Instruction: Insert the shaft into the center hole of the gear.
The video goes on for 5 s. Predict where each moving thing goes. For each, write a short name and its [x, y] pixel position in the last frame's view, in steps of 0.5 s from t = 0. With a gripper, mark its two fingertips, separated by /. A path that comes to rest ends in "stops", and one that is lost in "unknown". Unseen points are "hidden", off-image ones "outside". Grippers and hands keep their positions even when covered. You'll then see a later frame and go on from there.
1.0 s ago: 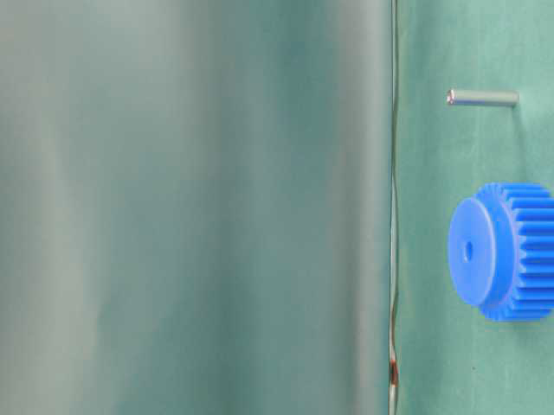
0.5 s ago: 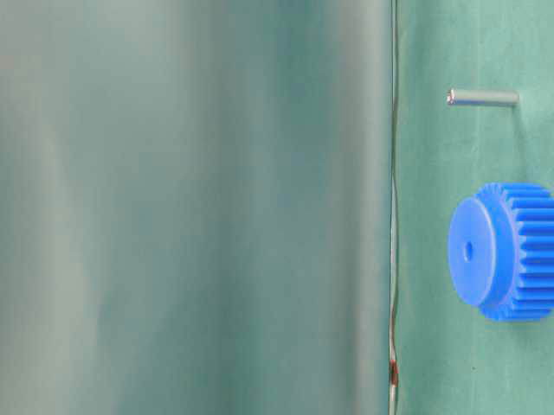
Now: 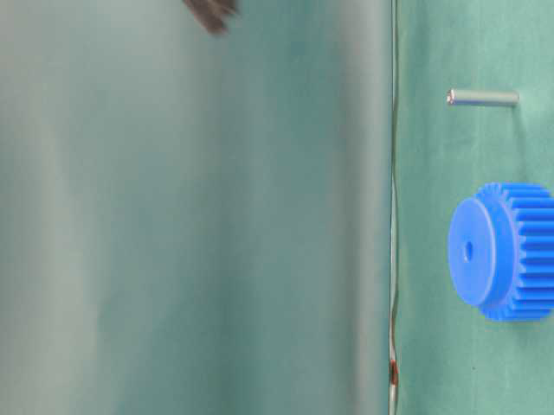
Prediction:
metal shaft: [483, 98] [483, 98] [483, 98] [483, 98] [460, 103] [403, 115] [381, 153] [390, 245] [408, 250] [427, 252] [435, 255]
black robot gripper: [234, 11]/[222, 32] [394, 84]/[369, 86] [447, 94]/[421, 92] [460, 103]/[447, 104] [443, 111]/[435, 113] [384, 123]/[377, 126] [363, 160]/[357, 164] [371, 254]/[365, 257] [389, 261]/[383, 263] [408, 264]/[401, 267] [415, 270]/[408, 272]

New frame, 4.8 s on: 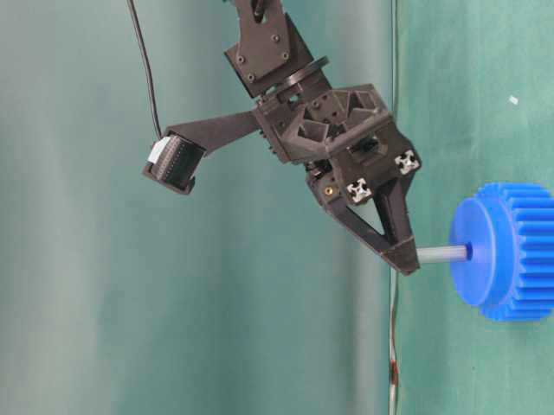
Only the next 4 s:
metal shaft: [435, 255] [435, 255] [436, 255] [451, 254] [473, 252] [489, 251] stops
black robot gripper: [415, 270]/[408, 272] [415, 269]/[408, 272] [415, 269]/[408, 272] [430, 268]/[424, 271] [452, 266]/[445, 270] [469, 265]/[461, 269] [443, 273]/[428, 266] [396, 269]/[376, 255] [265, 218]/[255, 212]

